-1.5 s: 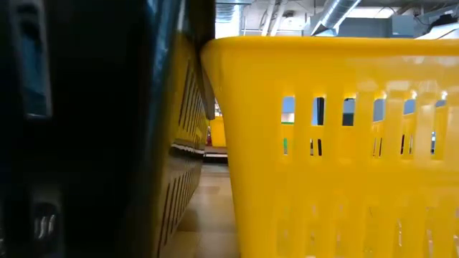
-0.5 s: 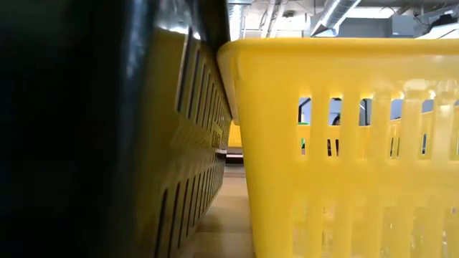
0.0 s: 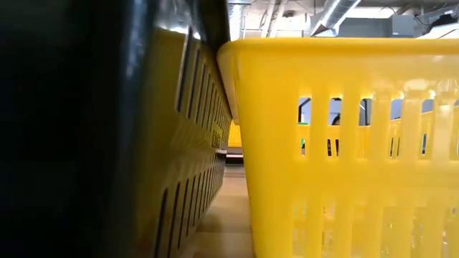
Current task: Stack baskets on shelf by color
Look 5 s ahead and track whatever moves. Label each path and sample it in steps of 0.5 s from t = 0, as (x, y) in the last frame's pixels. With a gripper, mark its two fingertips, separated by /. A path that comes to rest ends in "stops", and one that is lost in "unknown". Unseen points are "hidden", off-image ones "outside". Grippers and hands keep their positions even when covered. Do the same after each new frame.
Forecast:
black slotted plastic basket: (108, 129) (106, 133) (104, 136) (168, 39) (177, 51) (179, 66) (180, 83) (180, 99) (180, 109) (180, 120) (178, 125)
yellow slotted plastic basket: (347, 146) (352, 146) (357, 146) stops
robot's left gripper: (47, 101)/(77, 87) (41, 150)/(76, 134) (81, 155)/(82, 155) (163, 29)/(163, 29) (165, 36)/(165, 36) (172, 73)/(172, 73) (170, 92)/(170, 92) (166, 99)/(166, 99) (167, 103)/(167, 103) (170, 118)/(170, 118) (171, 117)/(174, 117)

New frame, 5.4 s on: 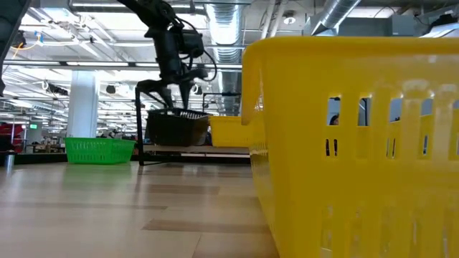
robot's left gripper: (175, 113)/(185, 111) (179, 89)/(189, 86) (178, 71)/(189, 68) (160, 45)/(173, 42) (116, 47)/(133, 47) (36, 54)/(54, 58) outside outside outside outside outside

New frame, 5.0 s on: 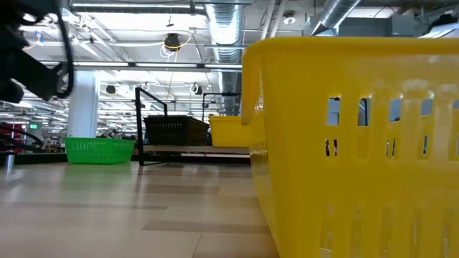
black slotted plastic basket: hidden (56, 85) (186, 23) (179, 62) (176, 83) (175, 90) (174, 111) (174, 118) (178, 120) (180, 127) (184, 128)
robot's left gripper: outside (77, 94)/(77, 94) (175, 25)/(175, 25) (195, 51)/(195, 51) (185, 85)/(185, 85) (190, 84)/(190, 84) (192, 105)/(192, 105) (194, 112)/(194, 112) (196, 112)/(196, 112) (195, 110)/(193, 111) (213, 87)/(211, 86)
robot's right gripper: outside outside outside outside outside (351, 11)/(351, 11) (342, 11)/(342, 11) stops

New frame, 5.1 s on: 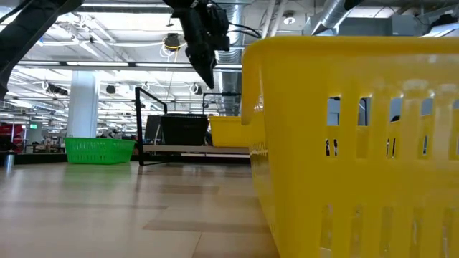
robot's left gripper: (212, 89)/(211, 88) (194, 109)/(194, 109) (198, 109)/(198, 109) (195, 110)/(195, 110) (195, 124)/(195, 124) (200, 125)/(200, 125) (195, 125)/(195, 125) (190, 122)/(190, 122) (182, 118)/(182, 118) (181, 97)/(181, 97) (158, 61)/(158, 61)
robot's right gripper: (346, 14)/(346, 14) (347, 16)/(347, 16) (347, 16)/(347, 16) (348, 16)/(348, 16) (348, 17)/(349, 17) (349, 17)/(349, 17) (349, 17)/(349, 17) (349, 17)/(349, 17) (352, 12)/(353, 13) (358, 7)/(358, 7) (359, 8)/(359, 8)

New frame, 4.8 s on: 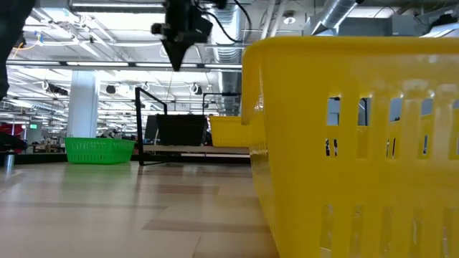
green slotted plastic basket: (99, 150) (99, 150) (99, 150) (99, 150) (99, 150) (99, 150) (99, 150) (99, 150) (99, 150) (98, 145) (97, 139)
robot's left gripper: (176, 71)/(176, 71) (112, 60)/(112, 60) (90, 83)/(90, 84) (85, 102)/(93, 103) (84, 107)/(93, 107) (89, 112)/(98, 112) (86, 142)/(95, 144) (87, 133)/(96, 135) (78, 135)/(86, 137) (72, 148)/(80, 150) (70, 152)/(72, 152)

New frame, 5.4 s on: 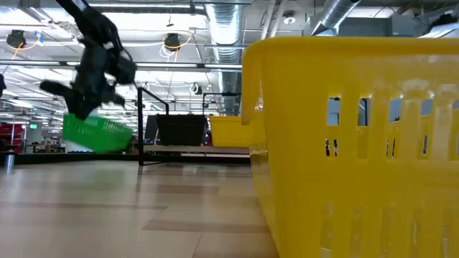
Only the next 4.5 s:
green slotted plastic basket: (97, 133) (105, 79) (114, 25) (133, 7) (148, 24) (144, 52) (133, 80) (126, 102) (144, 116) (162, 131)
robot's left gripper: (75, 129)/(75, 129) (90, 53)/(90, 53) (113, 14)/(113, 14) (115, 29)/(115, 29) (136, 35)/(136, 35) (101, 72)/(101, 72) (99, 94)/(99, 94) (83, 110)/(83, 110) (99, 128)/(99, 128) (131, 132)/(131, 132)

